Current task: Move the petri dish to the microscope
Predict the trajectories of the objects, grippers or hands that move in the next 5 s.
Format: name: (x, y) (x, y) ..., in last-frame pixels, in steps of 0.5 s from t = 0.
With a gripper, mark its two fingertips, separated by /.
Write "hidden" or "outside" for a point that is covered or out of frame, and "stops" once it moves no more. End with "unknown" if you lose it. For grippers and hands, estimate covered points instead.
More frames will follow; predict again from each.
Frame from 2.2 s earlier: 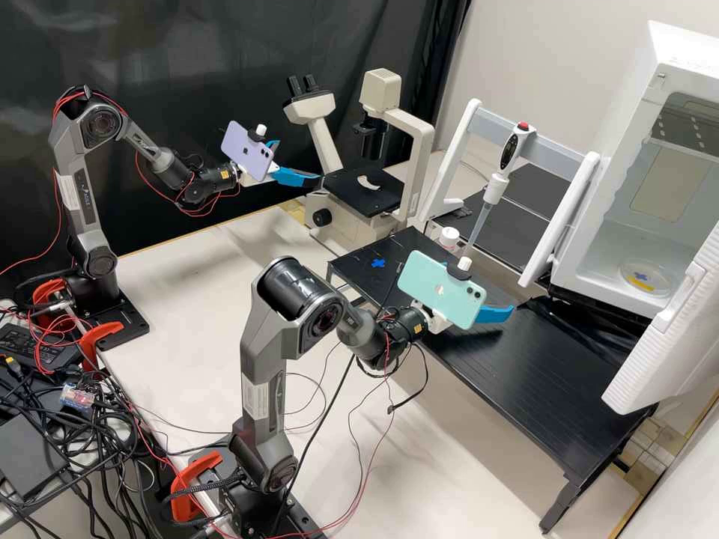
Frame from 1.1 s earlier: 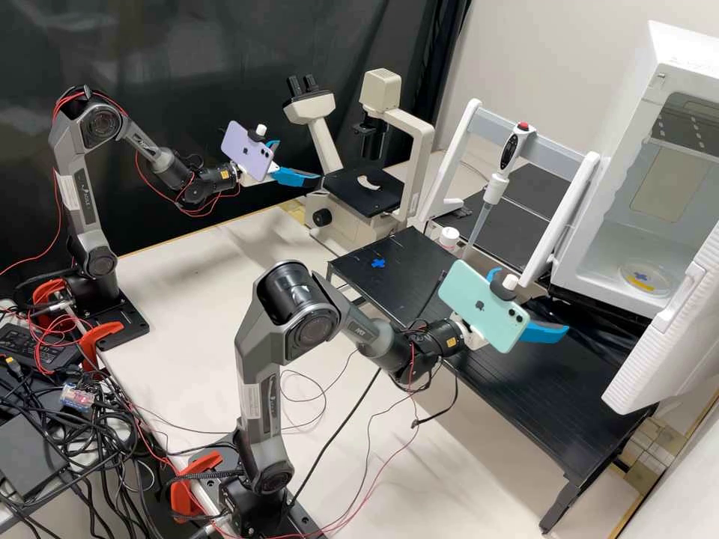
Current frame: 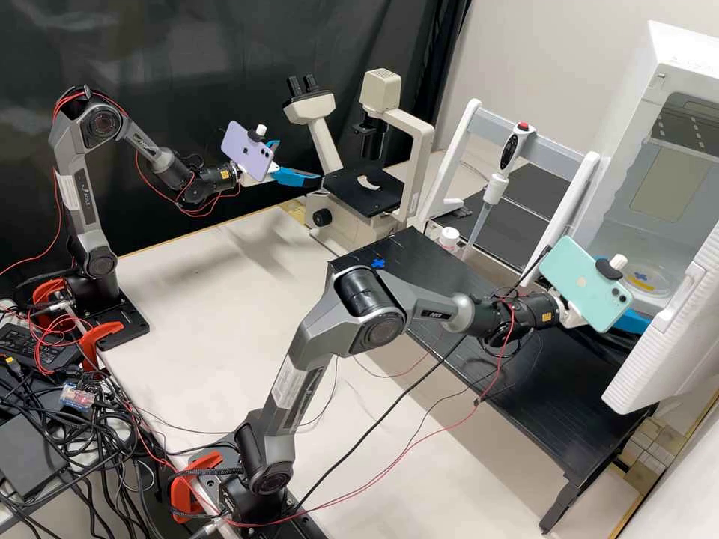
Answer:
clear petri dish with yellow tape: (645, 277) (645, 277) (645, 277) (645, 277) (645, 277) (645, 277) (645, 277) (645, 276) (642, 274) (631, 276) (621, 277)
robot's right gripper: (665, 325)/(611, 265) (677, 320)/(625, 263) (676, 308)/(622, 256) (674, 301)/(618, 252) (673, 304)/(618, 256) (665, 288)/(631, 262) (663, 287)/(629, 261) (663, 287)/(629, 261) (660, 287)/(627, 261) (654, 295)/(619, 266) (661, 297)/(624, 264)

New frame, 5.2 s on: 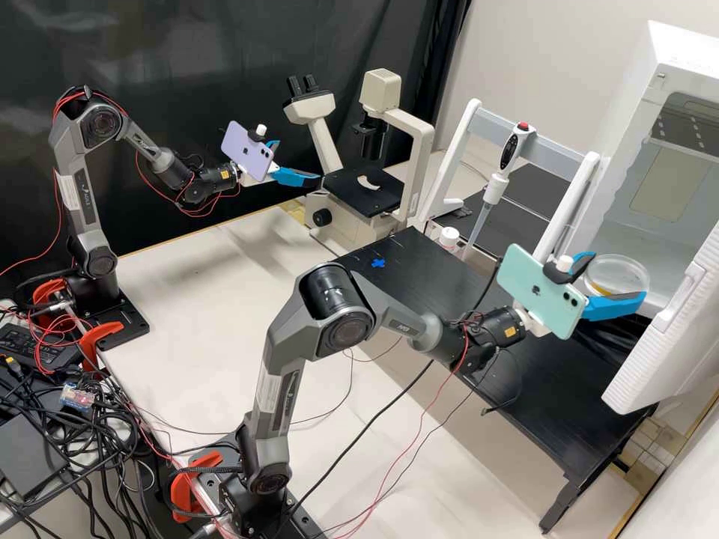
clear petri dish with yellow tape: (617, 277) (532, 272) (455, 250) (409, 225) (392, 211) (361, 200) (365, 194) (370, 188) (374, 182) hidden hidden
robot's right gripper: (638, 296)/(600, 264) (557, 306)/(520, 276) (475, 261)/(435, 242) (433, 232)/(392, 222) (414, 215)/(374, 210) (381, 201)/(343, 201) (390, 189)/(353, 187) (394, 192)/(360, 187) (394, 182)/(360, 178) (389, 179)/(356, 177) (403, 184)/(346, 179)

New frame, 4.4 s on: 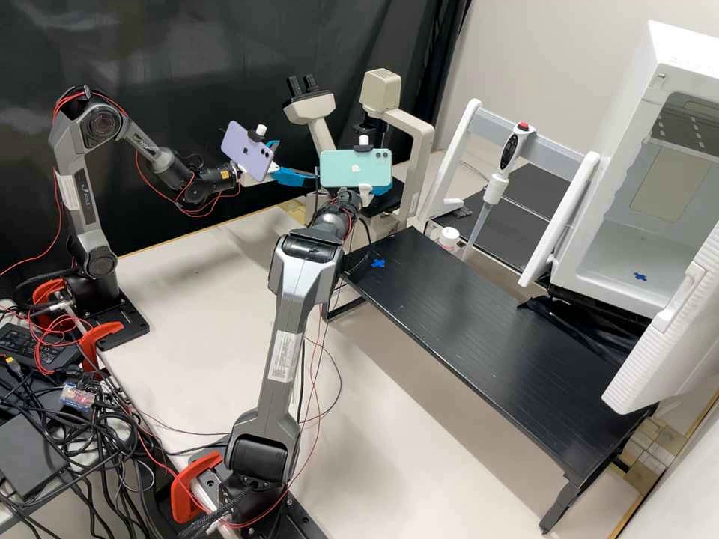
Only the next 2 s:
robot's right gripper: (389, 178)/(355, 175) (394, 181)/(357, 178) (400, 184)/(343, 181) (399, 194)/(342, 188) (388, 207)/(328, 204)

